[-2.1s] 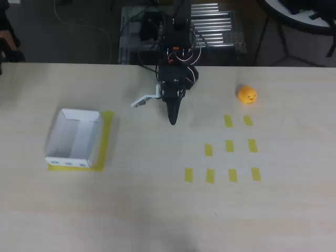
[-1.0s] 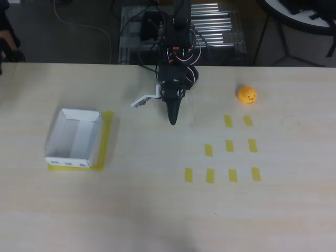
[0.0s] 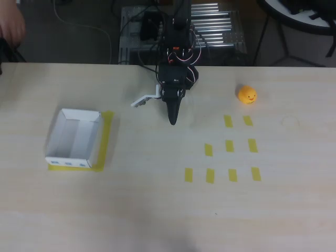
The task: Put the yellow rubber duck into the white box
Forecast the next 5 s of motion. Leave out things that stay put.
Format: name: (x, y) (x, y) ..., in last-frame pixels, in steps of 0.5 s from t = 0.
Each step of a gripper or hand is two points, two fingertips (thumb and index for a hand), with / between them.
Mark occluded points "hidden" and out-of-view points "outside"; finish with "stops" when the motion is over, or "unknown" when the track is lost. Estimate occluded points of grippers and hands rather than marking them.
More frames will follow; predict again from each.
operator's hand: (4, 38)/(15, 47) outside outside outside outside outside outside outside (10, 54)/(2, 68) (22, 61)/(11, 72) (34, 66)/(21, 75)
gripper: (174, 126)/(174, 126) (174, 126)/(174, 126) (174, 126)/(174, 126) (174, 126)/(174, 126) (175, 118)/(175, 118) (184, 105)/(184, 105) (216, 90)/(216, 90) (225, 84)/(237, 86) (232, 78)/(263, 81) (232, 80)/(262, 86) (235, 81)/(264, 85)

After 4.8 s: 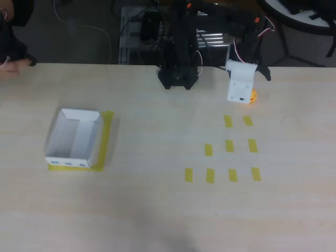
yellow rubber duck: (247, 95) (247, 95) (247, 95) hidden hidden hidden (179, 92) (106, 102) (79, 113) (74, 122) (76, 126)
operator's hand: (31, 62)/(18, 72) (39, 71)/(26, 80) (40, 76)/(28, 83) (35, 81)/(29, 88) outside outside outside outside outside outside outside
gripper: (234, 79)/(263, 83) (234, 86)/(261, 90) (233, 88)/(260, 93) (233, 92)/(256, 97) (235, 95)/(242, 97) (262, 90)/(268, 92) (152, 83)/(150, 81) (80, 91)/(75, 90) (79, 113)/(73, 113) (81, 119)/(74, 120) (82, 121)/(75, 122)

